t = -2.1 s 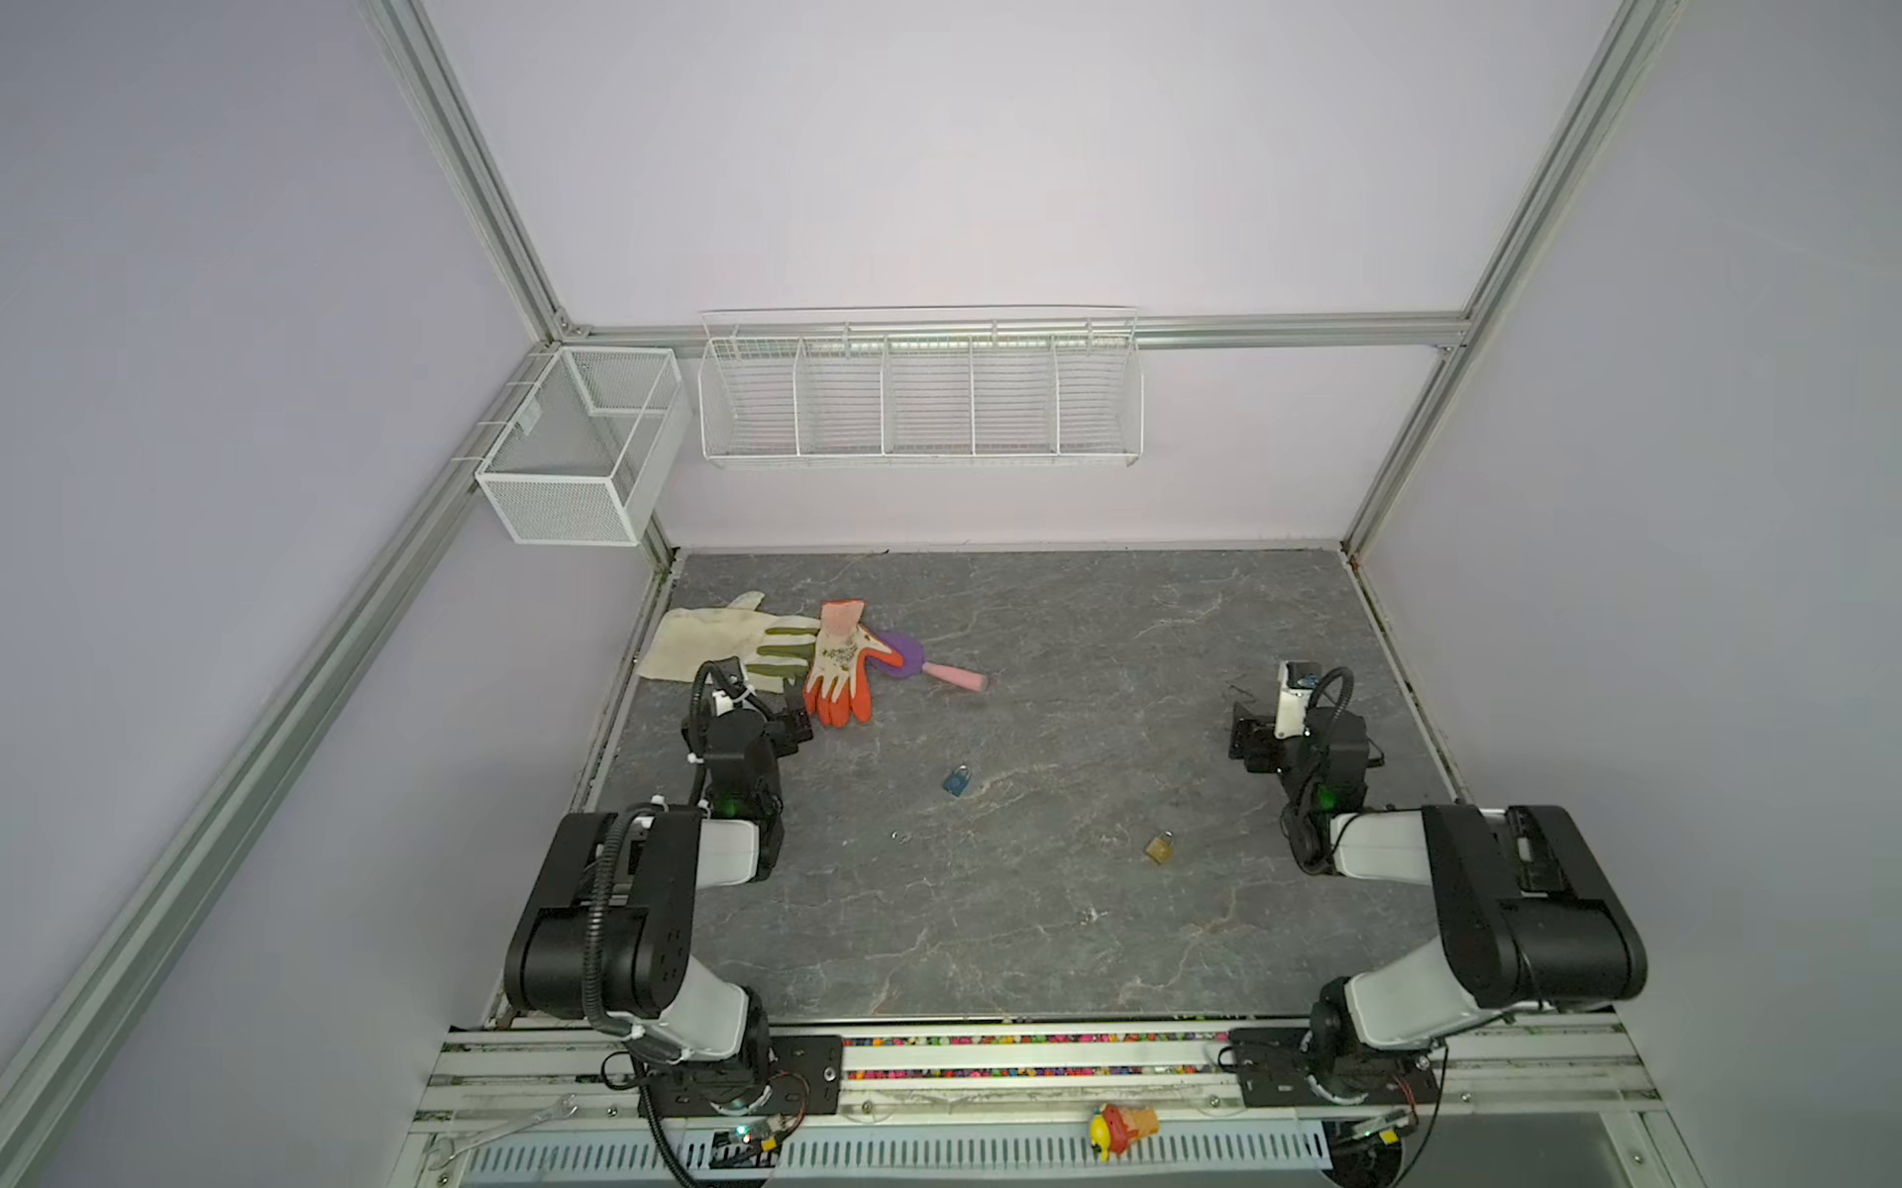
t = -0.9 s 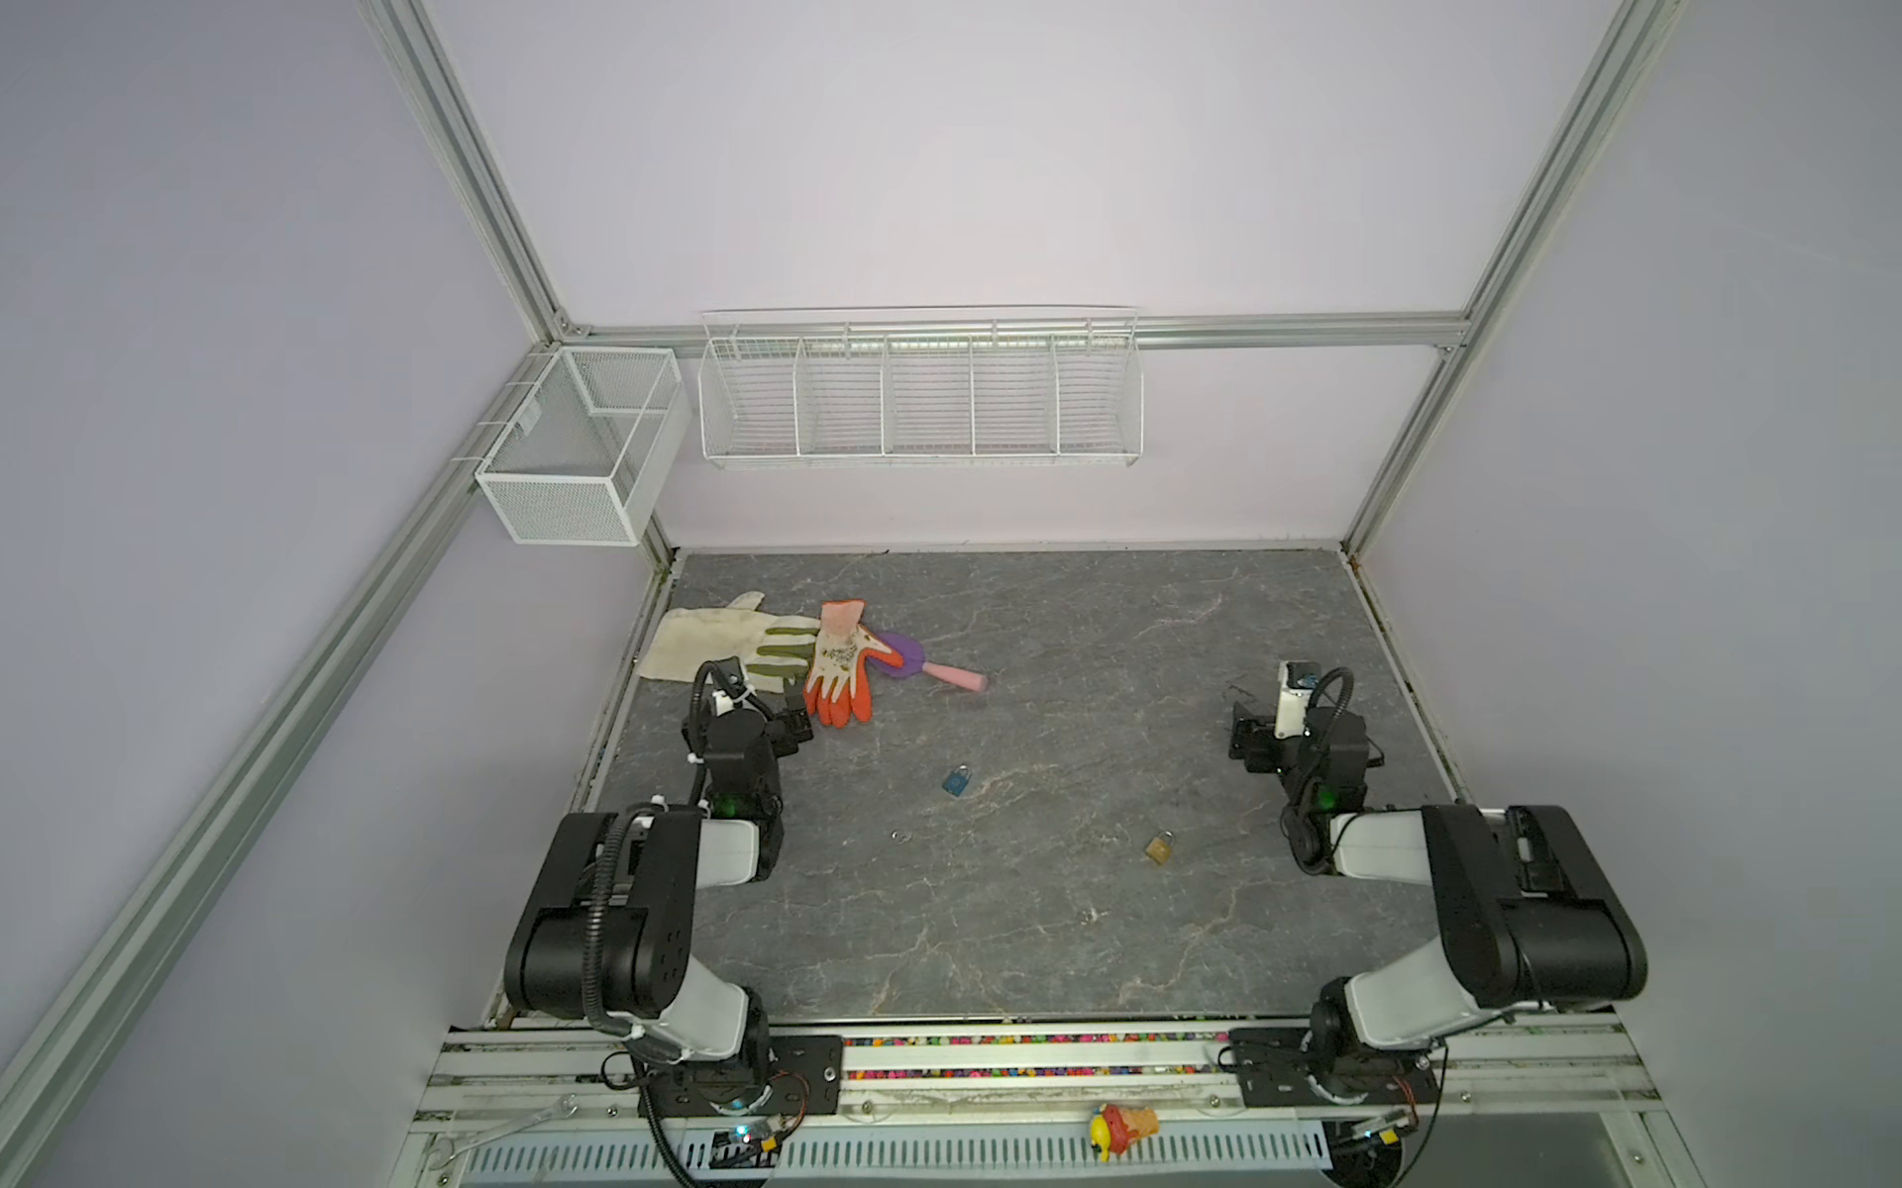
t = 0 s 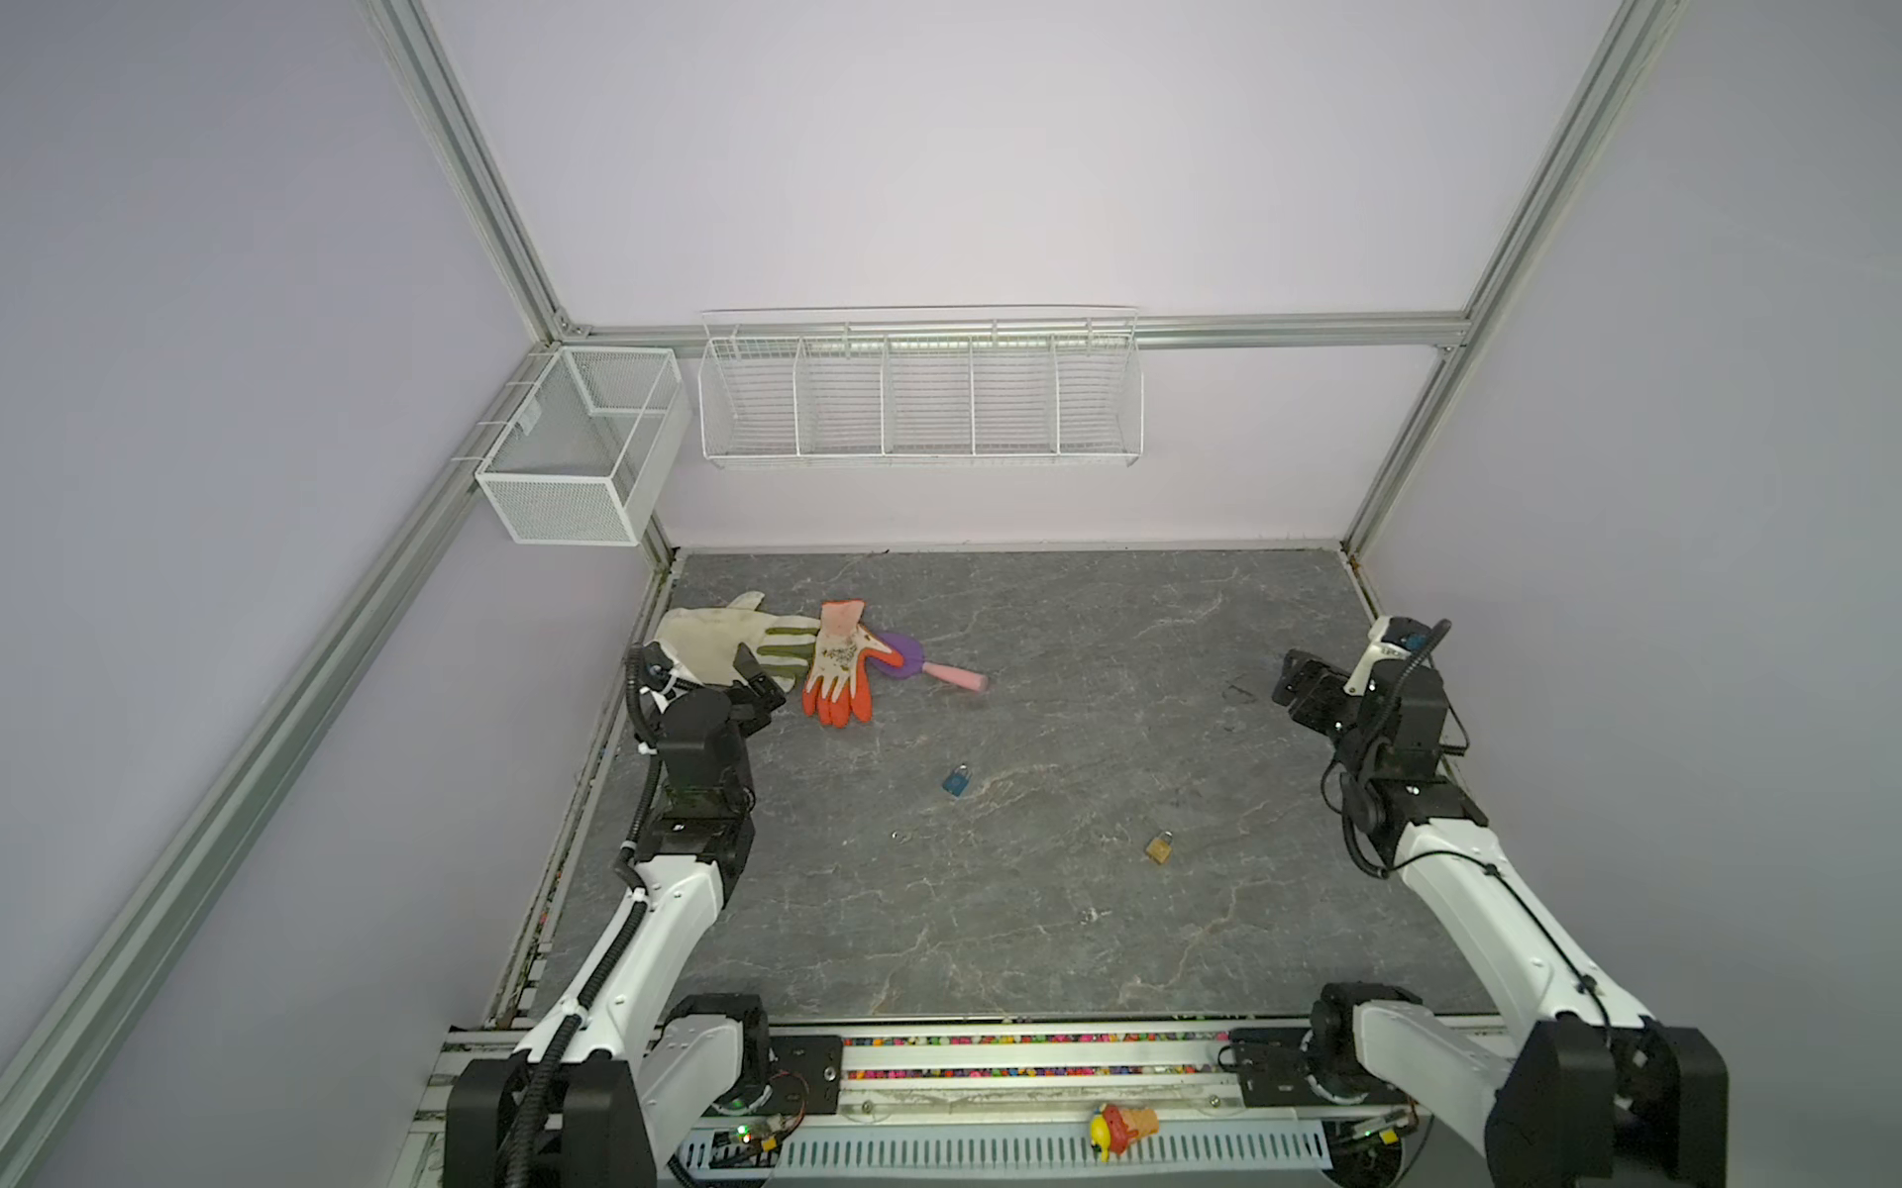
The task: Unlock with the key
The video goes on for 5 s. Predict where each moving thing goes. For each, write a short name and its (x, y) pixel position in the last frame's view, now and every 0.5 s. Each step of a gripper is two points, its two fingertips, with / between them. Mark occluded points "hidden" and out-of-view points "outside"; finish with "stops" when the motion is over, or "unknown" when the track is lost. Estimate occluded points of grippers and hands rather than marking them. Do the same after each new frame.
robot's left gripper: (670, 694)/(743, 651) (741, 723)/(806, 685) (839, 771)/(905, 749) (885, 808)/(954, 793) (880, 807)/(950, 790) (866, 806)/(937, 785) (876, 814)/(946, 792) stops
robot's right gripper: (1289, 655)/(1349, 684) (1192, 729)/(1250, 751) (1113, 849)/(1176, 861) (1062, 912)/(1126, 921) (1050, 912)/(1114, 921) (997, 890)/(1060, 887) (1056, 905)/(1114, 897) (1074, 928)/(1100, 924) (1076, 926)/(1093, 923) (1071, 923)/(1087, 920) (1064, 917)/(1082, 913)

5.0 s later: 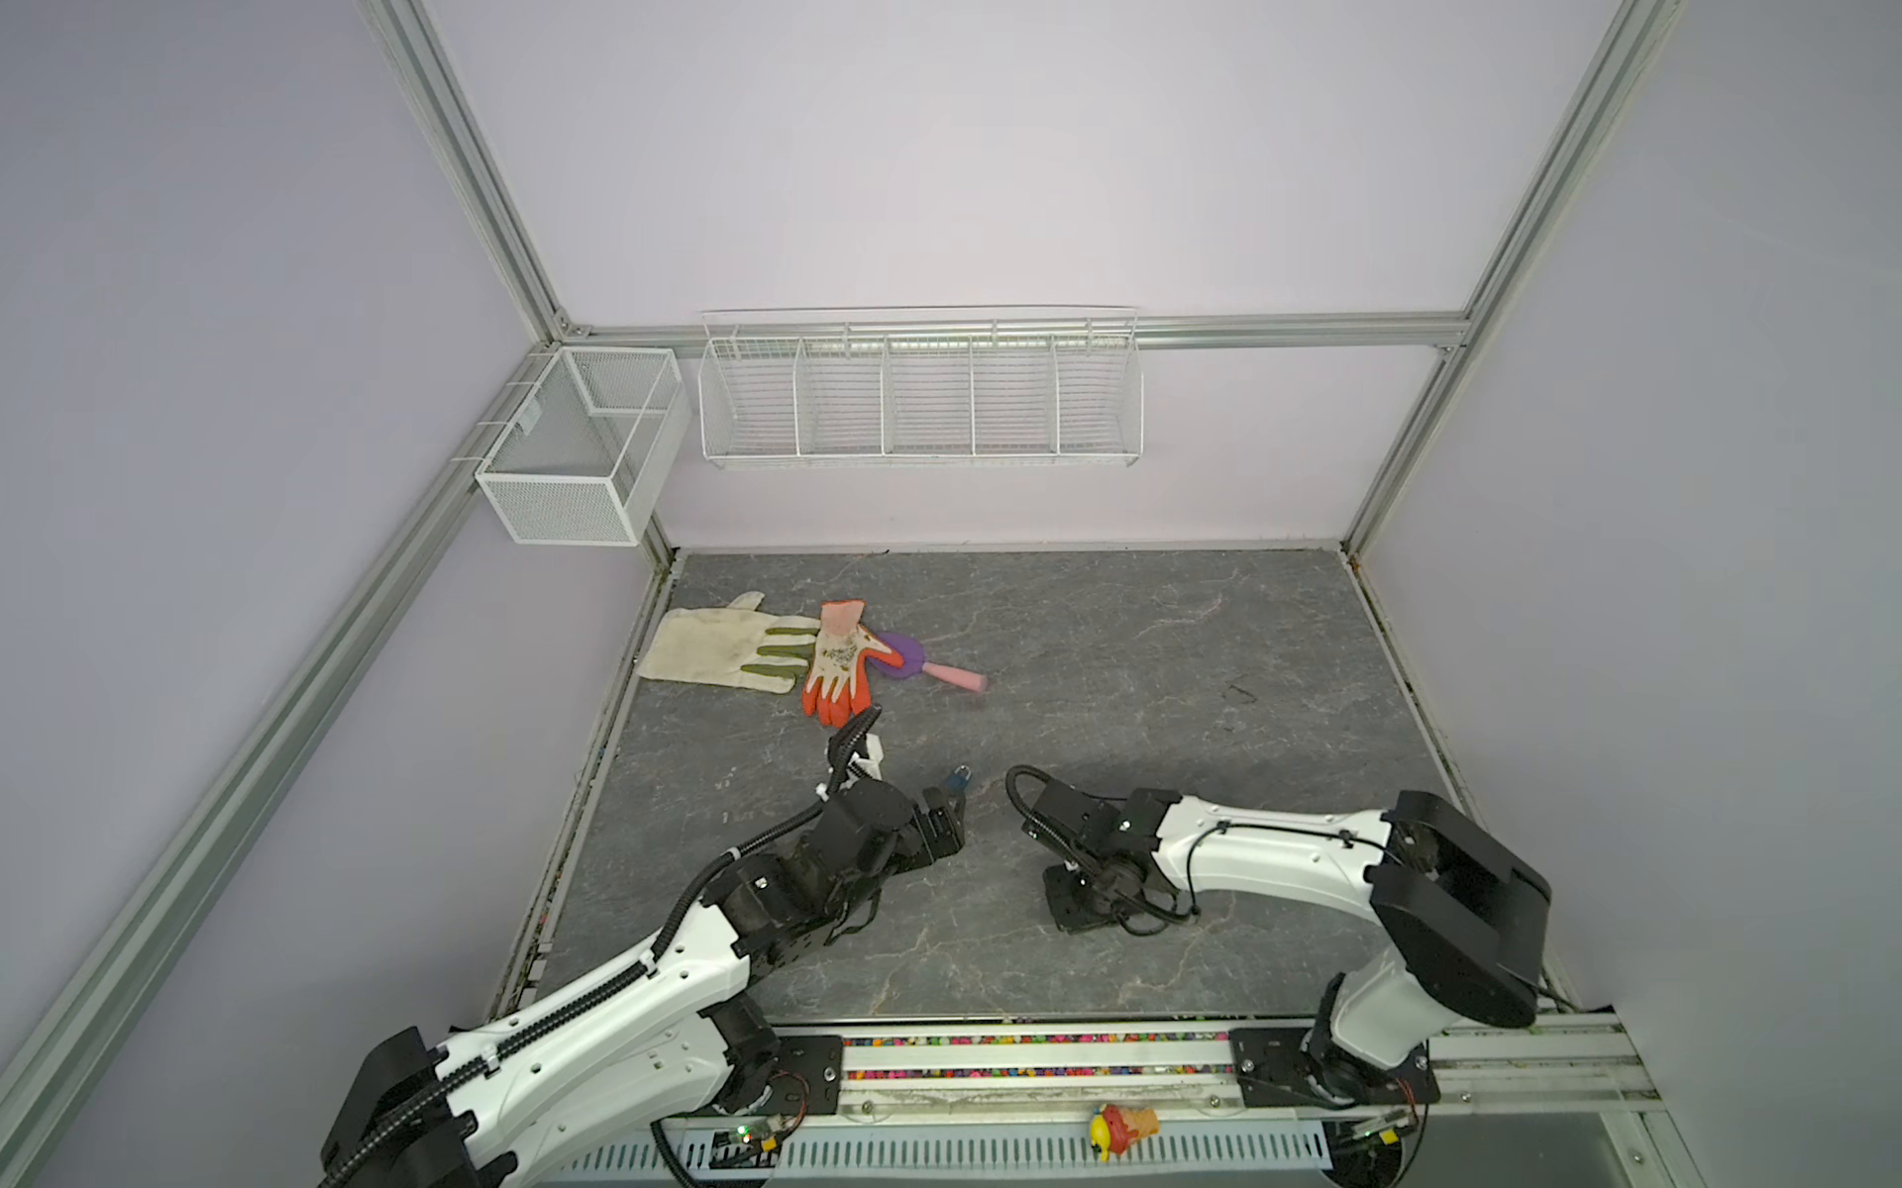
robot's left gripper: (889, 818)/(960, 796) (885, 816)/(955, 793) (884, 815)/(954, 792) (905, 814)/(962, 780) (991, 790)/(1030, 750) (1030, 748)/(1050, 695) (1028, 714)/(1038, 665) (1024, 701)/(1029, 673) (1025, 692)/(1027, 682) (1028, 689)/(1028, 685) (1022, 665)/(1024, 662)
robot's right gripper: (1064, 917)/(1082, 913) (1063, 911)/(1075, 908) (1062, 904)/(1065, 903) (1075, 871)/(1078, 871) (1089, 797)/(1092, 797) (1046, 716)/(1048, 715) (1019, 716)/(1021, 715) (1024, 711)/(1026, 711) (1033, 706)/(1035, 705) (1038, 707)/(1040, 706) (1061, 707)/(1091, 698)

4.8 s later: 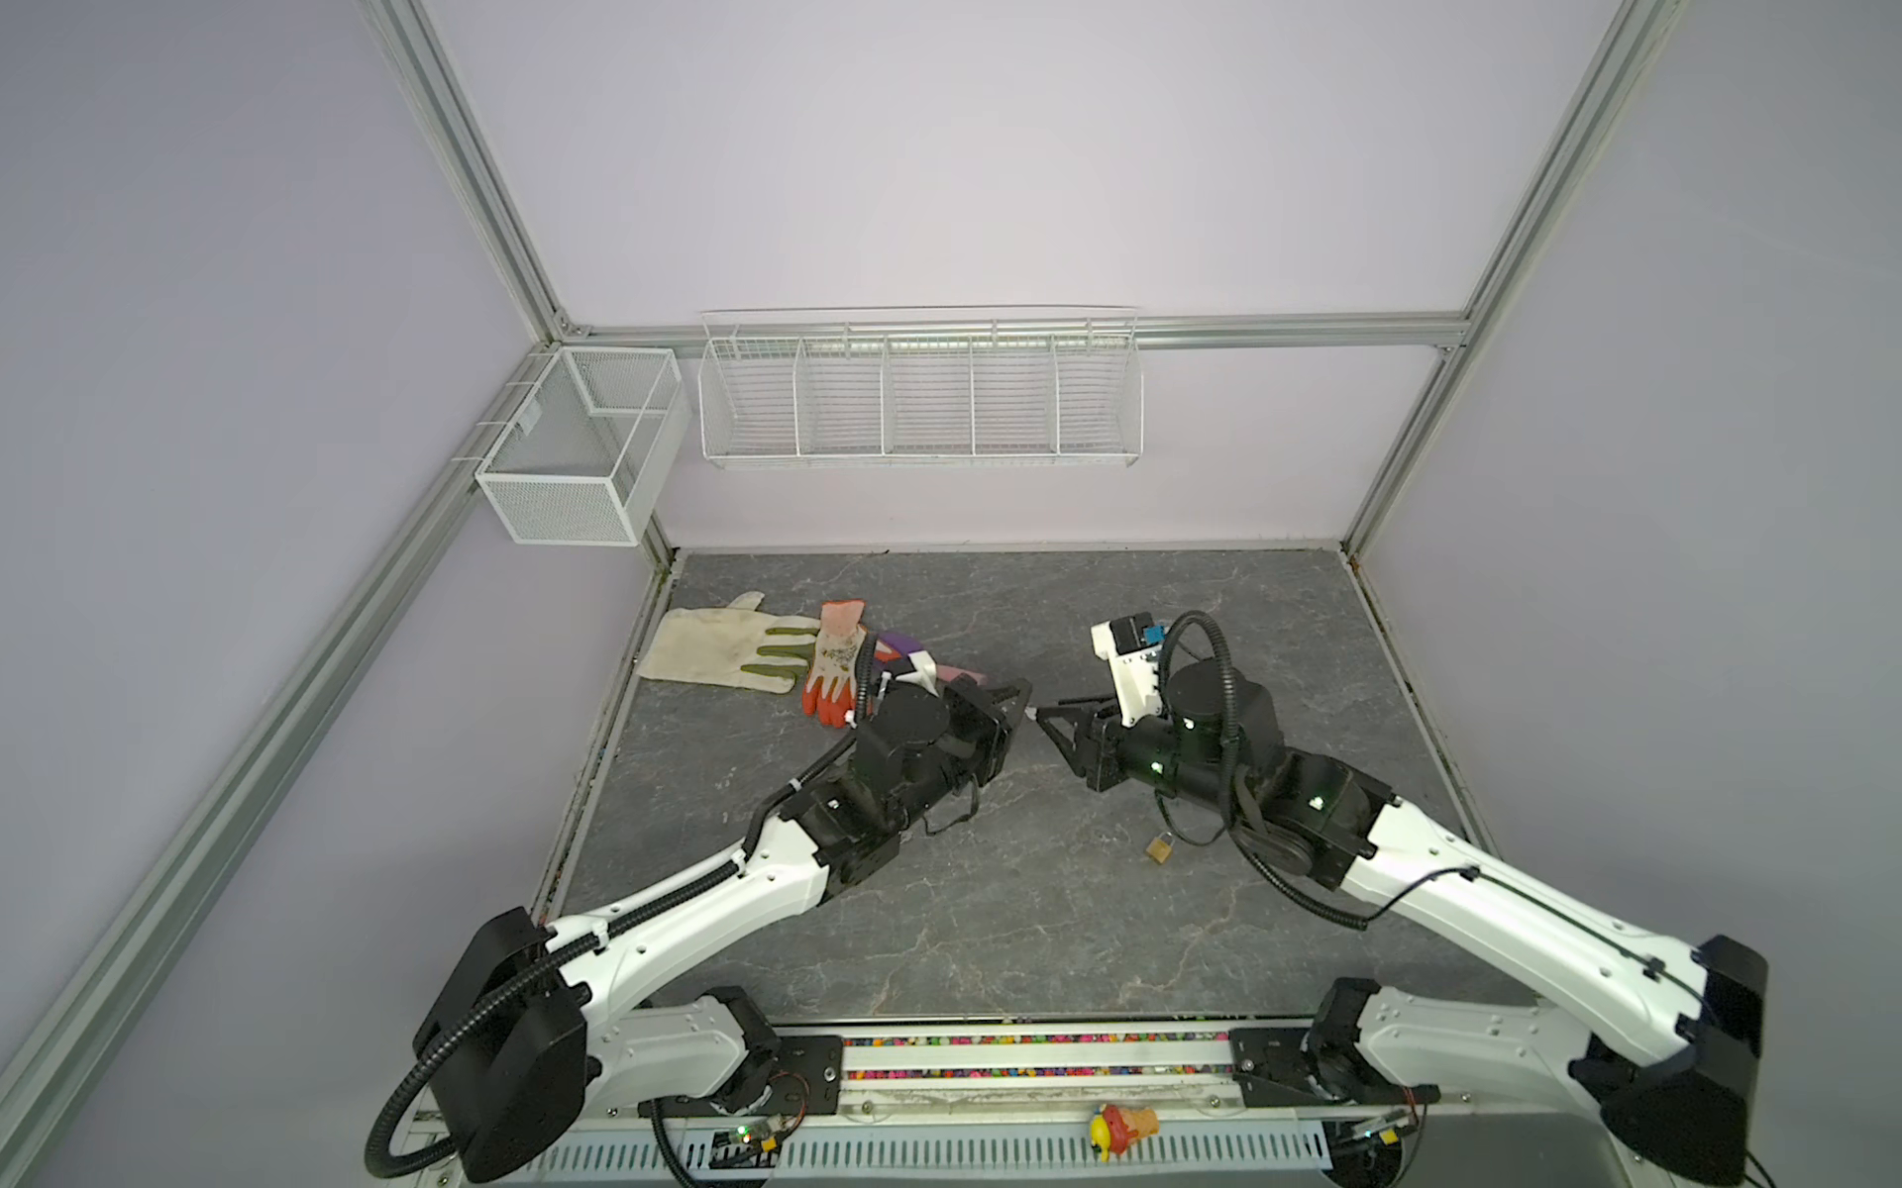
small silver key: (1028, 710) (1054, 692) (1052, 672) (1047, 666) (1049, 662) (1060, 658) (1085, 650) (1192, 707) (1236, 741) stops
robot's left gripper: (1026, 687)/(1026, 684) (1050, 638)/(1052, 637) (1068, 631)/(1070, 632) (1071, 626)/(1073, 627) (1077, 622)/(1079, 623) (1076, 622)/(1078, 623) (1042, 608)/(1076, 624) (1042, 738)/(1103, 739) (1143, 830)/(1203, 854) (1134, 846)/(1181, 872) (1138, 845)/(1177, 865)
robot's right gripper: (1038, 714)/(1059, 707) (1068, 688)/(1087, 684) (1056, 674)/(1063, 672) (1052, 673)/(1056, 671) (1049, 670)/(1051, 668) (1049, 670)/(1050, 669) (1083, 665)/(1084, 665) (1191, 723)/(1193, 724) (1243, 763)/(1245, 765) stops

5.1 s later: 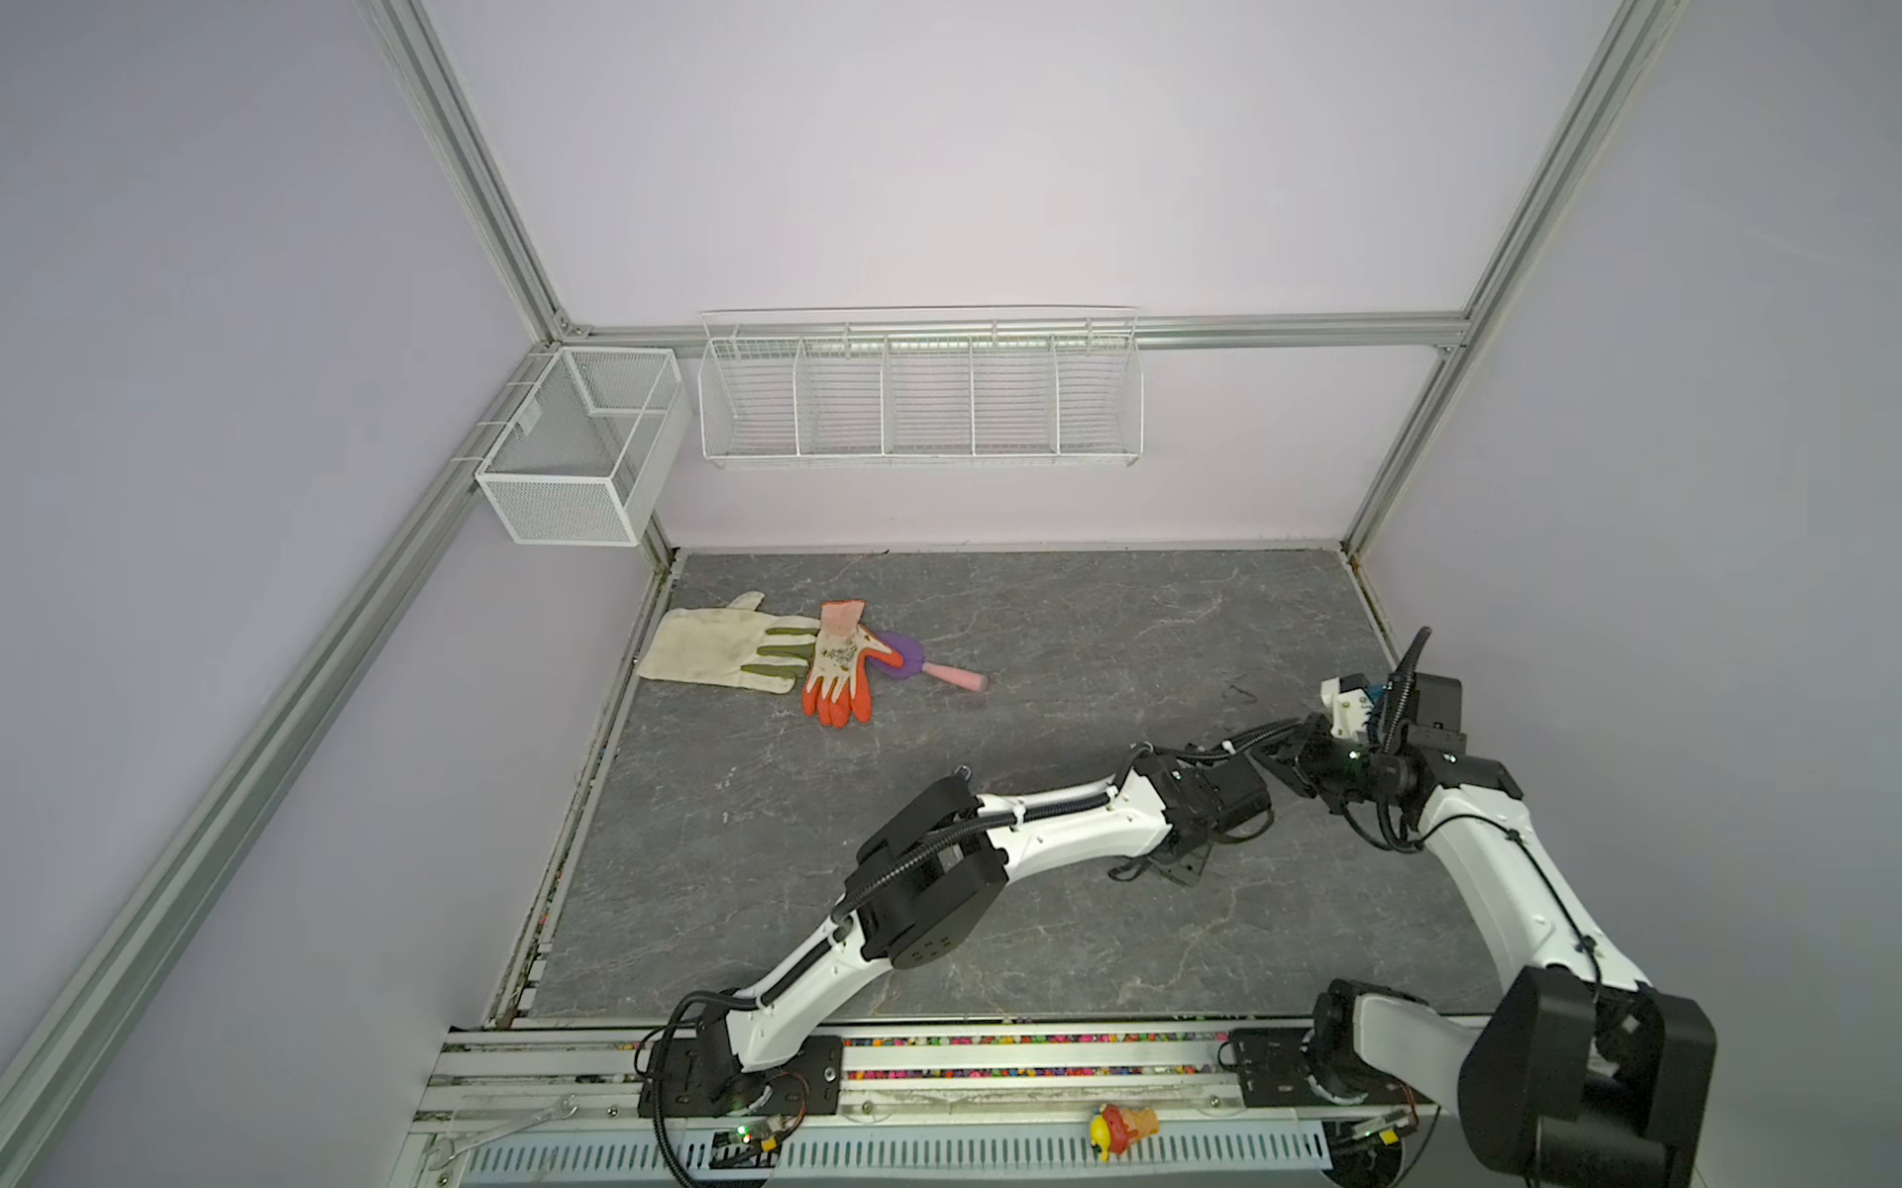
robot's left gripper: (1143, 843)/(1177, 860) (1124, 839)/(1154, 851) (1127, 841)/(1152, 850) (1126, 845)/(1153, 851) (1125, 845)/(1150, 849) (1122, 857)/(1152, 864) (1124, 843)/(1153, 848) stops

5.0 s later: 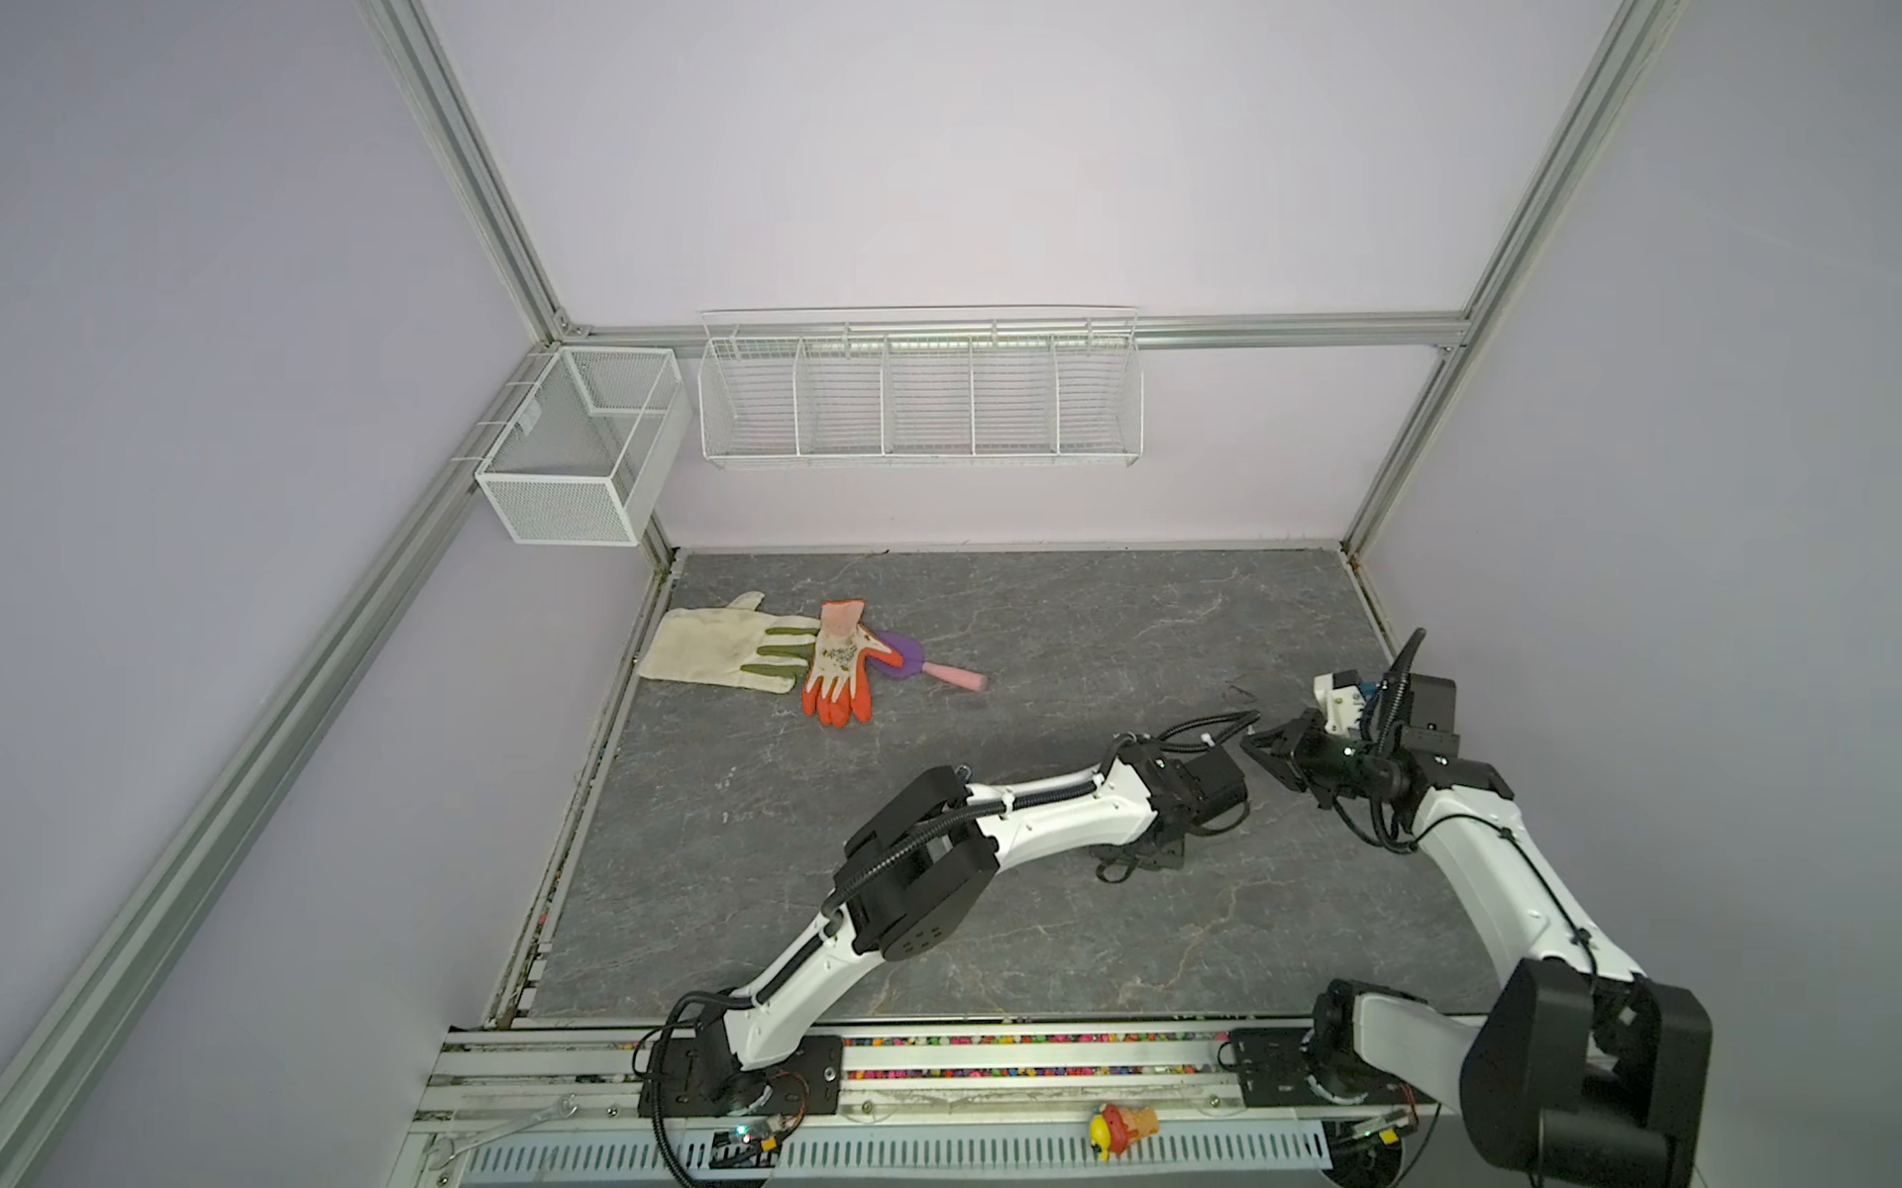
small silver key: (1239, 737) (1180, 745) (1052, 778) (1019, 757) stops
robot's left gripper: (1122, 848)/(1139, 850) (1034, 770)/(1052, 766) (1015, 737)/(1031, 730) (1013, 724)/(1030, 717) stops
robot's right gripper: (1242, 743)/(1243, 745) (1181, 757)/(1183, 758) (1054, 787)/(1055, 788) (1021, 764)/(1023, 765) (1023, 750)/(1025, 751) stops

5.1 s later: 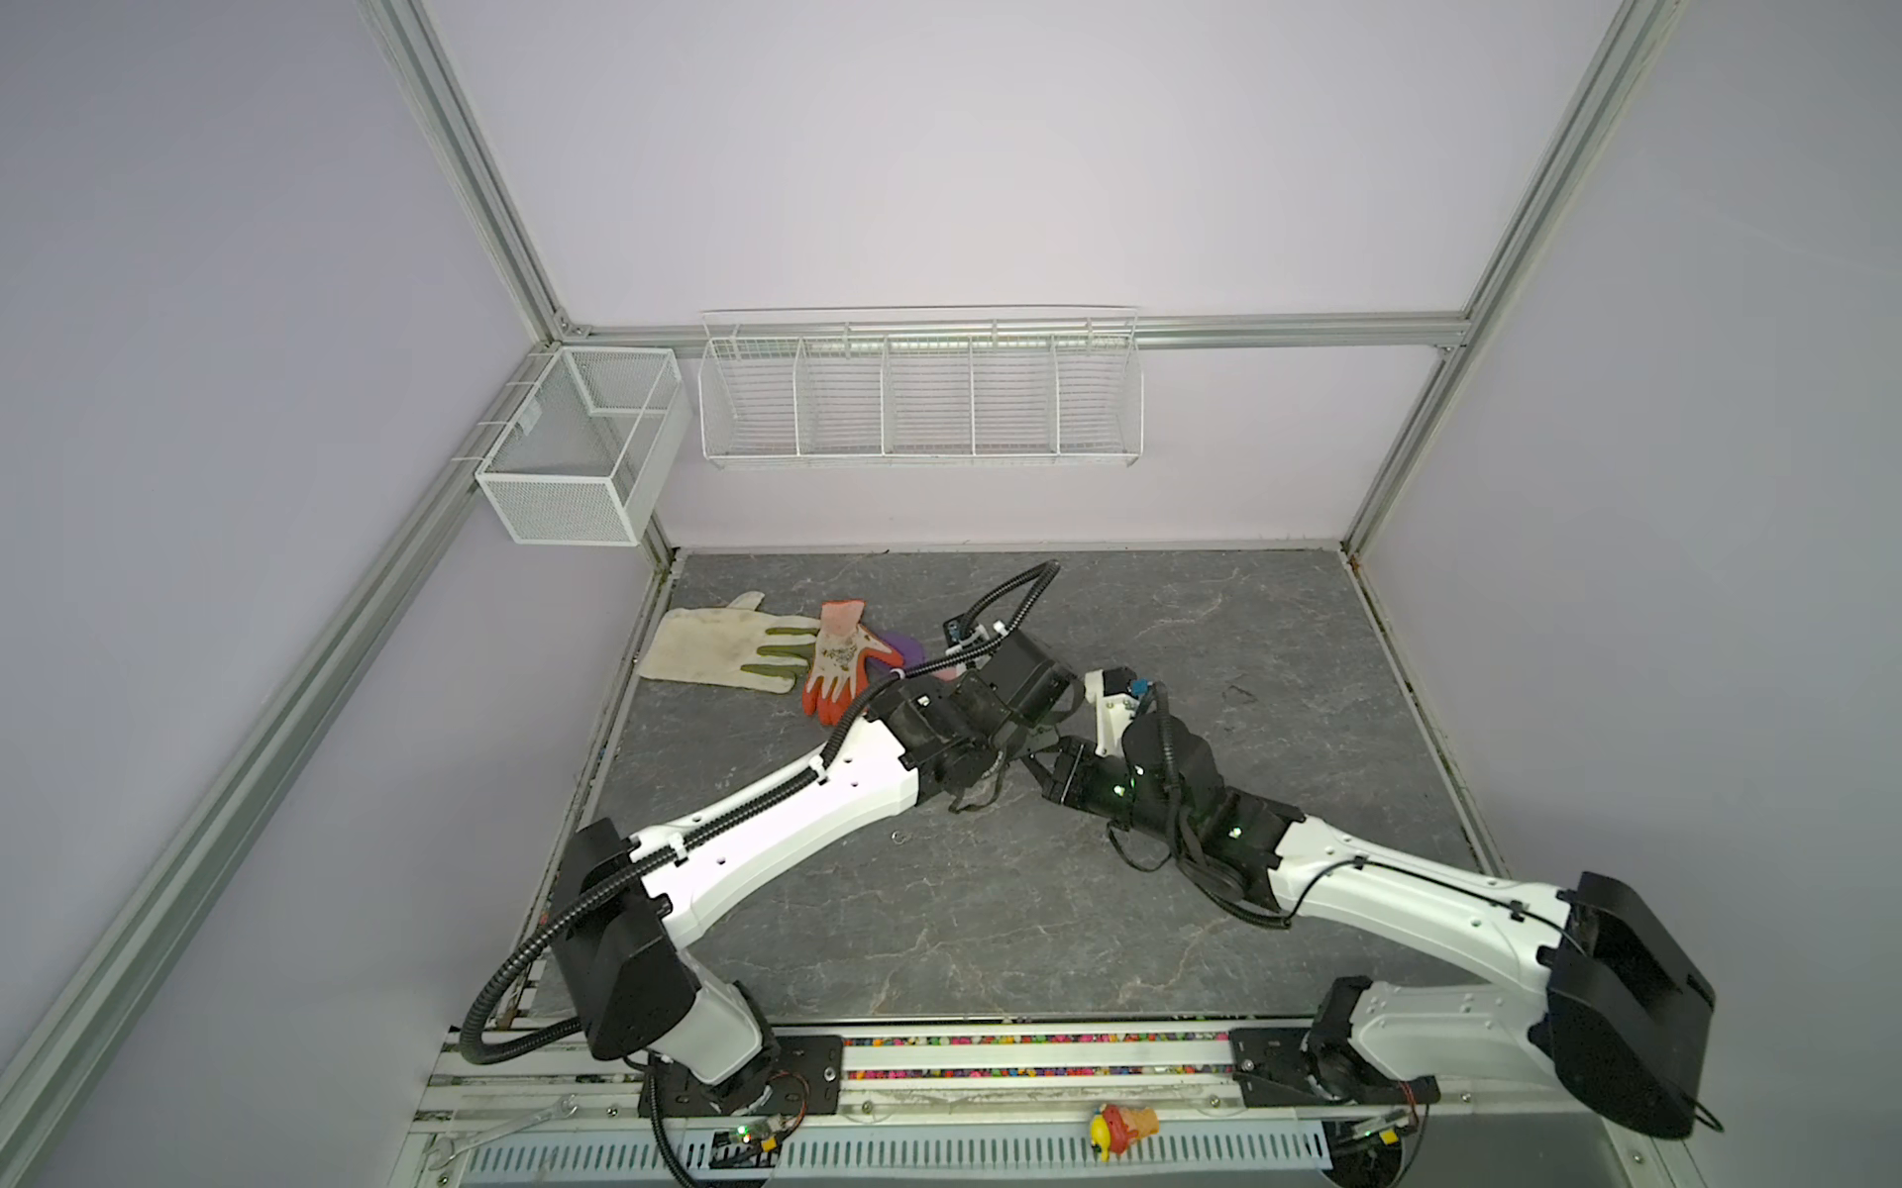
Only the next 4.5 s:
robot's left gripper: (1010, 721)/(1028, 714) (1014, 720)/(1032, 714) (1017, 721)/(1034, 715) (1019, 724)/(1037, 718) (1033, 733)/(1051, 729) (1035, 743)/(1053, 739) (1033, 750)/(1051, 746) (1005, 740)/(1023, 735) (1008, 726)/(1025, 720) (1009, 725)/(1026, 719)

